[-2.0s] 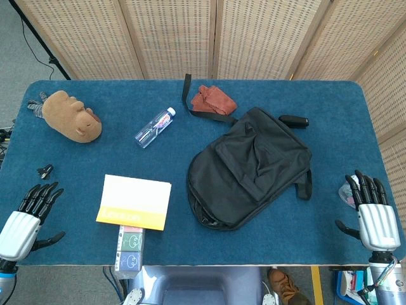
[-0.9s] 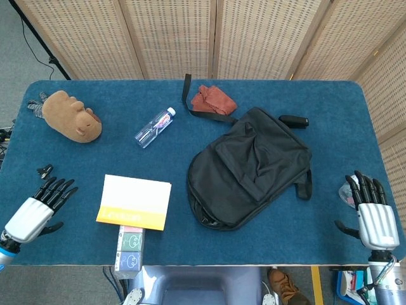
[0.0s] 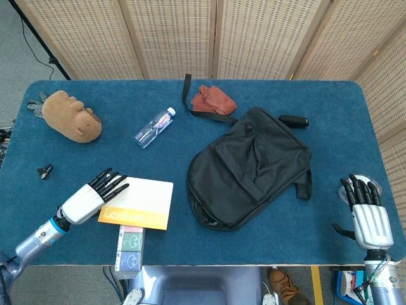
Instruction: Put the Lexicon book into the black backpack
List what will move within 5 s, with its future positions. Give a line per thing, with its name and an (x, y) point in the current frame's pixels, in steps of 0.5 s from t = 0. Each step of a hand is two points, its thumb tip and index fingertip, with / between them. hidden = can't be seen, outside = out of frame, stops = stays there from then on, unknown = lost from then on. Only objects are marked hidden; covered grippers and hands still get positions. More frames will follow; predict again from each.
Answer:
white and yellow Lexicon book: (136, 202) (140, 202) (141, 201) (140, 189) (137, 162) (132, 152) (131, 153) (128, 155) (125, 155) (123, 155) (121, 154)
left robot hand: (107, 208)/(129, 185) (113, 207)/(134, 186) (118, 207)/(128, 196) (117, 199)/(124, 189) (111, 176)/(119, 165) (104, 167)/(112, 155) (102, 168)/(111, 156) (99, 170)/(108, 158) (96, 171)/(105, 158) (95, 170)/(103, 158) (93, 170)/(101, 158)
right robot hand: (333, 224)/(341, 179) (334, 226)/(341, 180) (333, 227)/(340, 182) (330, 228)/(334, 182) (311, 224)/(307, 179) (268, 217)/(256, 177) (235, 208)/(220, 180) (221, 205)/(210, 187) stops

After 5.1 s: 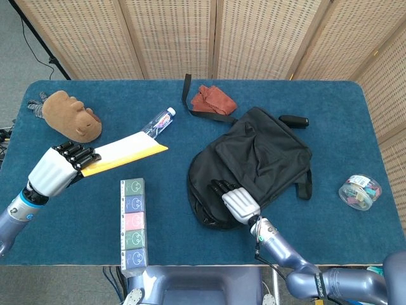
white and yellow Lexicon book: (121, 154) (118, 153) (114, 152) (114, 152) (121, 155) (148, 171) (197, 180) (221, 176) (231, 169) (235, 165) (233, 162)
black backpack: (249, 168) (249, 167) (250, 161) (249, 161) (249, 162) (248, 161) (250, 161) (251, 161) (254, 158) stops
left robot hand: (93, 170)/(101, 158) (90, 169)/(98, 156) (86, 168)/(94, 156) (85, 168)/(93, 156) (92, 171)/(100, 159) (118, 184)/(127, 173) (174, 191)/(183, 182) (206, 188)/(214, 180) (221, 182)/(227, 174) (227, 177)/(233, 168) (229, 173)/(234, 163)
right robot hand: (221, 205)/(210, 186) (220, 199)/(215, 187) (219, 195)/(216, 184) (226, 187)/(222, 177) (250, 166)/(246, 153) (276, 149)/(271, 135) (273, 157)/(269, 143) (275, 162)/(270, 149) (278, 165)/(273, 152) (279, 169)/(273, 155) (278, 172)/(272, 159)

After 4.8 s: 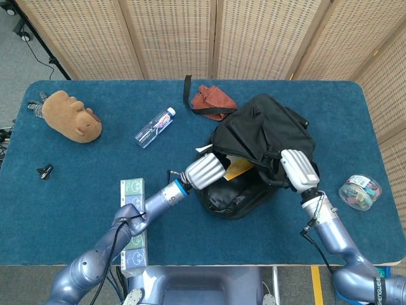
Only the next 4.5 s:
white and yellow Lexicon book: (233, 161) (234, 163) (233, 164) (231, 172) (230, 174) (229, 175) (227, 177) hidden hidden hidden
black backpack: (256, 156) (255, 156) (255, 156) (255, 156) (254, 156) (254, 157) (252, 161) (250, 164) stops
left robot hand: (227, 171)/(232, 162) (234, 176)/(239, 166) (230, 177)/(242, 163) (211, 182)/(228, 167) (168, 175)/(188, 152) (124, 153)/(134, 120) (118, 152)/(126, 118) (115, 155)/(121, 119) (99, 166)/(99, 126) (79, 181)/(72, 137)
right robot hand: (278, 172)/(272, 158) (277, 174)/(272, 161) (282, 172)/(277, 158) (285, 166)/(280, 153) (277, 172)/(272, 158) (247, 190)/(242, 178) (226, 201)/(221, 189) (234, 204)/(223, 178) (264, 205)/(254, 167) (302, 204)/(299, 161)

